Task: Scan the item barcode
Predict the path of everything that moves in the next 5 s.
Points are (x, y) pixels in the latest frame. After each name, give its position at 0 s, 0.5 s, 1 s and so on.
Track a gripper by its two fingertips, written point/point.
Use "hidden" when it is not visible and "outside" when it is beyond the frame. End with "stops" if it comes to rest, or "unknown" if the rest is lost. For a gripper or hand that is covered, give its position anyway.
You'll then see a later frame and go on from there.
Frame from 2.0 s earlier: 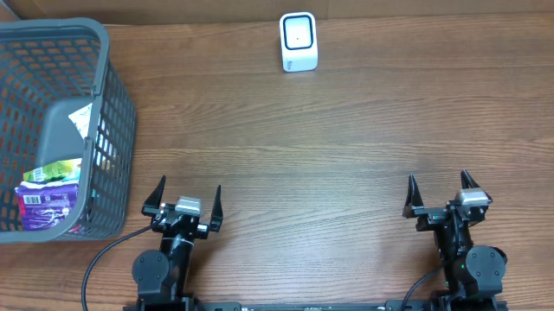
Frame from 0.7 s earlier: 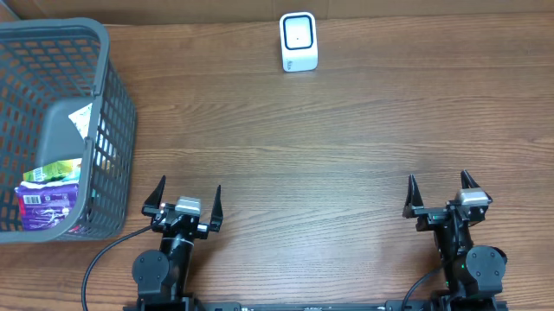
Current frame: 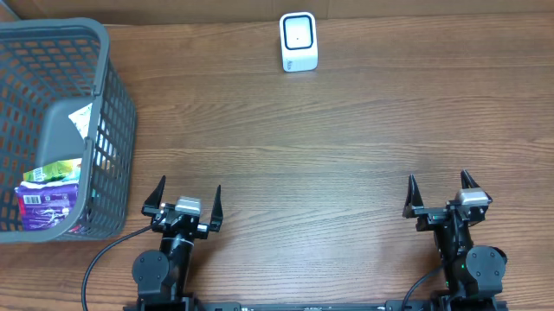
robot's left gripper: (166, 179)/(213, 187) (166, 179)/(213, 187) (166, 179)/(213, 187) (166, 179)/(213, 187) (166, 179)/(213, 187) (166, 179)/(213, 187) (167, 179)/(215, 187) (172, 178)/(219, 188) (165, 174)/(215, 185) (163, 155)/(214, 167) (165, 133)/(215, 147)

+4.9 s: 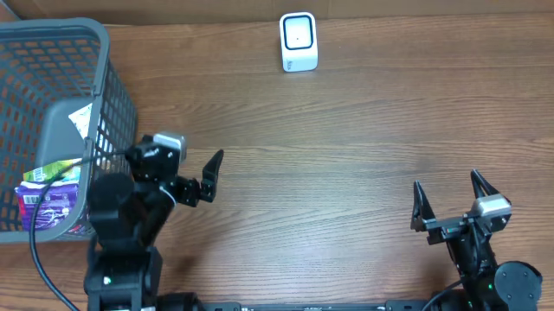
purple package: (50, 206) (50, 206) (50, 206) (50, 206) (50, 206) (50, 206) (50, 206) (50, 206) (50, 206) (49, 195) (47, 178)
robot's left gripper: (166, 137)/(216, 150) (160, 120)/(212, 133) (165, 114)/(215, 125) (177, 118)/(223, 124) (130, 99)/(174, 84) (28, 172)/(44, 133) (20, 176)/(28, 148) (41, 192)/(50, 172) (54, 212)/(66, 185) (70, 201)/(70, 201) (36, 160)/(36, 159)
robot's right gripper: (416, 183)/(470, 172) (411, 179)/(464, 165) (412, 160)/(465, 145) (400, 157)/(448, 143) (393, 156)/(439, 141) (388, 159)/(431, 146) (385, 159)/(428, 147) (385, 159)/(428, 147) (382, 158)/(423, 148) (378, 160)/(417, 152) (377, 153)/(417, 145)

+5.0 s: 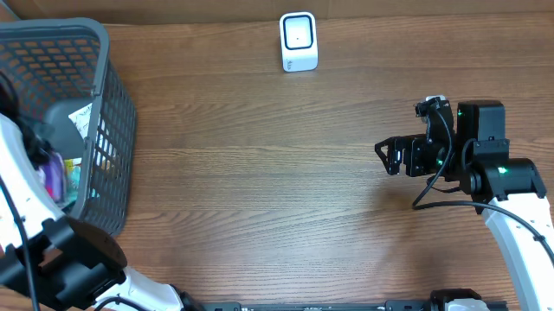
purple package: (47, 178) (103, 74) (213, 100) (252, 119) (291, 137) (315, 149) stops
robot's left gripper: (36, 160)/(36, 159) (92, 64)/(93, 64) (225, 89)/(225, 89) (288, 139)/(288, 139) (277, 117)/(299, 116) (146, 76)/(166, 66) (29, 158)/(39, 138) (62, 181)/(68, 165) (70, 199)/(79, 176) (63, 198)/(73, 171) (55, 199)/(66, 169)

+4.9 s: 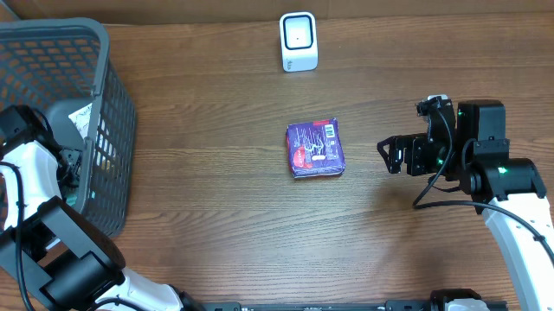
teal packet: (59, 191) hidden hidden (57, 210) stops
robot's left gripper: (56, 200)/(67, 169) (63, 201)/(70, 182) (73, 210)/(79, 197) (75, 193)/(80, 184) (53, 179)/(61, 151) (36, 163)/(61, 134) (51, 148)/(83, 138) (56, 145)/(84, 147) (68, 157)/(90, 160) (65, 161)/(92, 165) (67, 166)/(91, 170)

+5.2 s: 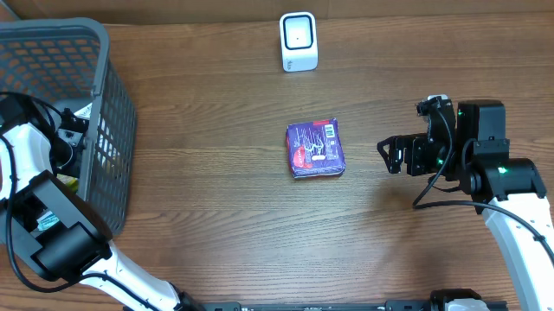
green and yellow pouch: (62, 179) (63, 168) (67, 138) (75, 104) (79, 106) hidden hidden hidden (94, 104) stops
robot's left gripper: (72, 167)/(85, 170) (78, 149)/(78, 150) (74, 109)/(74, 109) (64, 83)/(64, 83) (54, 109)/(86, 85) (75, 119)/(92, 89) (76, 118)/(91, 86) (86, 124)/(101, 96) (69, 130)/(96, 95) (37, 116)/(49, 76) (79, 123)/(86, 90)

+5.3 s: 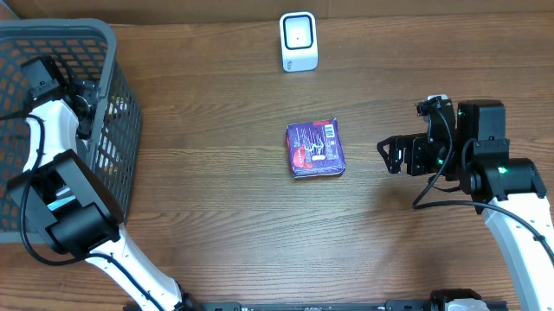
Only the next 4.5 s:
green and yellow pouch: (94, 104) (92, 106) (85, 106) (43, 63) (187, 108) (262, 142) (274, 153) stops
white tube: (95, 145) (95, 149) (94, 157) stops
robot's left gripper: (85, 126)/(93, 95) (90, 115)/(91, 113) (86, 116)/(86, 115) (30, 68)/(30, 67) (204, 92)/(204, 92) (267, 146)/(272, 146) (241, 100)/(277, 99) (74, 99)/(113, 74) (35, 144)/(59, 109) (61, 160)/(82, 129)

